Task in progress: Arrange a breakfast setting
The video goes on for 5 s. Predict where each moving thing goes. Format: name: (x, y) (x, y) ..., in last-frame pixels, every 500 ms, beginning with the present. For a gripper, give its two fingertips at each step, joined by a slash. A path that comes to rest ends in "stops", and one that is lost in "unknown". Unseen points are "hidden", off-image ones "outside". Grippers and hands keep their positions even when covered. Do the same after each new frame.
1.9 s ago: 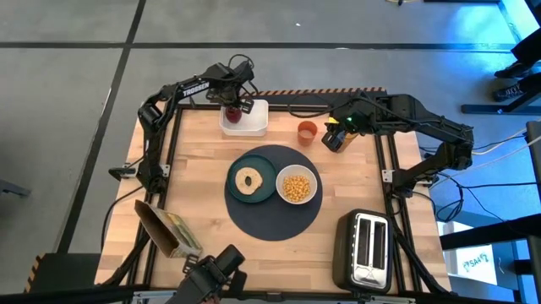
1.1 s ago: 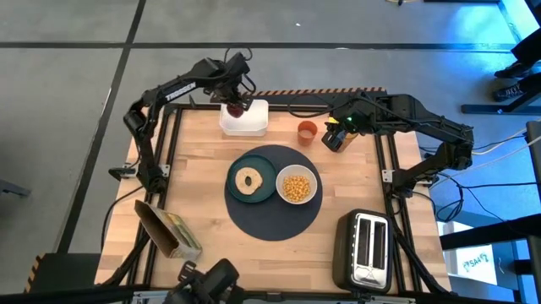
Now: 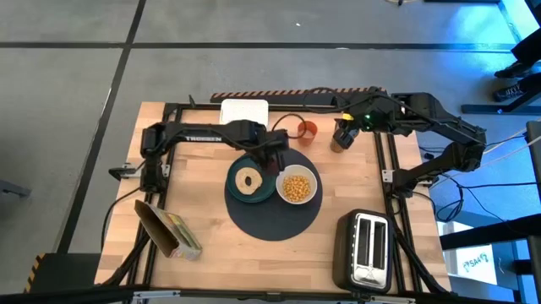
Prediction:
small orange cup: (307, 133) (307, 133) (307, 133) (307, 133) (307, 133) (305, 134) (303, 135) (298, 141) (290, 150) (286, 155) (287, 155)
robot's left gripper: (266, 161)/(267, 161) (266, 161)/(266, 161) (265, 159)/(267, 163) (264, 132)/(267, 137) (243, 105)/(247, 111) (234, 118)/(237, 124) (233, 121)/(235, 126) (234, 122)/(235, 125) (236, 121)/(236, 122) (236, 119)/(236, 120) (230, 113)/(231, 114)
robot's right gripper: (336, 119)/(343, 110) (339, 121)/(347, 112) (340, 120)/(348, 111) (331, 113)/(339, 107) (300, 129)/(306, 123) (298, 136)/(305, 130) (298, 139)/(298, 138) (280, 146)/(280, 146) (280, 161)/(281, 161) (282, 162)/(288, 154) (305, 130)/(313, 121)

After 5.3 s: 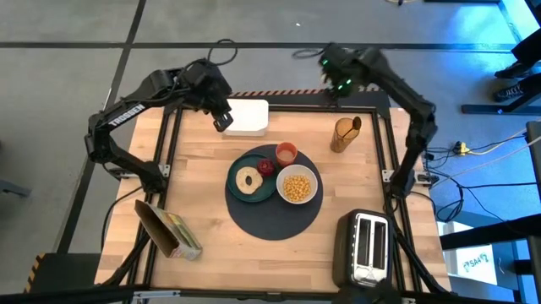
metal spoon: (348, 133) (348, 132) (348, 131) (347, 127) (348, 118) (318, 128) (293, 136) (278, 142) stops
robot's left gripper: (230, 109)/(231, 110) (243, 124)/(243, 125) (257, 121)/(257, 122) (256, 123)/(257, 123) (258, 123)/(258, 124) (273, 118)/(273, 119) (280, 133)/(280, 139) (277, 139)/(278, 143) (278, 136)/(278, 137) (276, 131)/(278, 134) (276, 131)/(278, 135)
robot's right gripper: (329, 101)/(340, 95) (358, 122)/(366, 118) (354, 124)/(360, 121) (362, 120)/(362, 120) (367, 104)/(367, 104) (353, 102)/(353, 102) (300, 124)/(300, 124) (294, 124)/(294, 124) (292, 123)/(292, 123) stops

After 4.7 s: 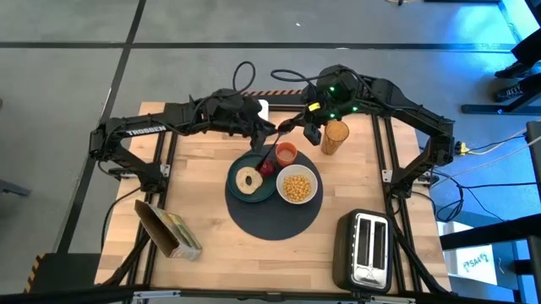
metal spoon: (274, 145) (275, 140) (271, 136) (254, 140) (235, 146) (216, 165) (218, 170) (226, 174) (229, 178) (229, 183) (230, 187)
robot's left gripper: (275, 127)/(277, 131) (276, 129)/(278, 133) (276, 130)/(278, 134) (277, 133)/(277, 133) (247, 136)/(247, 136) (217, 160)/(217, 160) (224, 166)/(224, 166) (235, 169)/(235, 169) (234, 174)/(234, 174) (234, 176)/(235, 176) (236, 182)/(237, 182)
robot's right gripper: (292, 122)/(292, 122) (292, 117)/(292, 117) (289, 116)/(289, 116) (288, 116)/(288, 116) (305, 109)/(309, 104) (307, 112)/(312, 106) (306, 111)/(311, 104) (306, 112)/(311, 105) (307, 113)/(312, 106) (309, 116)/(314, 109) (310, 117)/(315, 110)

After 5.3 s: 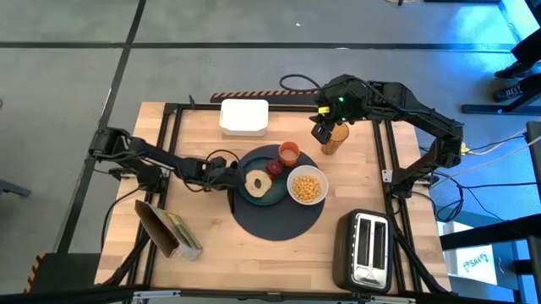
robot's left gripper: (235, 183)/(240, 182) (234, 182)/(241, 181) (233, 166)/(239, 168) (233, 145)/(233, 153) (229, 158)/(229, 159) (211, 160)/(211, 160) (214, 168)/(214, 168) (213, 171)/(213, 171) (214, 176)/(214, 176) stops
robot's right gripper: (311, 118)/(315, 111) (311, 119)/(315, 112) (311, 123)/(315, 116) (307, 143)/(307, 141) (327, 158)/(327, 158) (331, 172)/(331, 172) (335, 167)/(335, 167) (338, 170)/(338, 170) (338, 183)/(338, 183) stops

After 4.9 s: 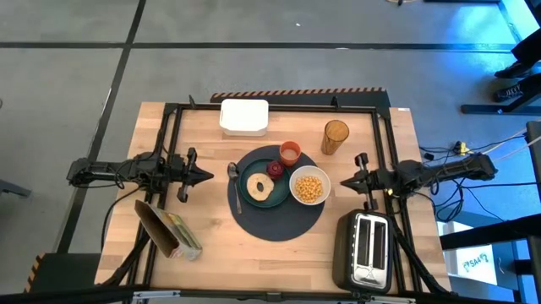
robot's right gripper: (340, 184)/(340, 184) (344, 175)/(344, 175) (339, 172)/(339, 172) stops

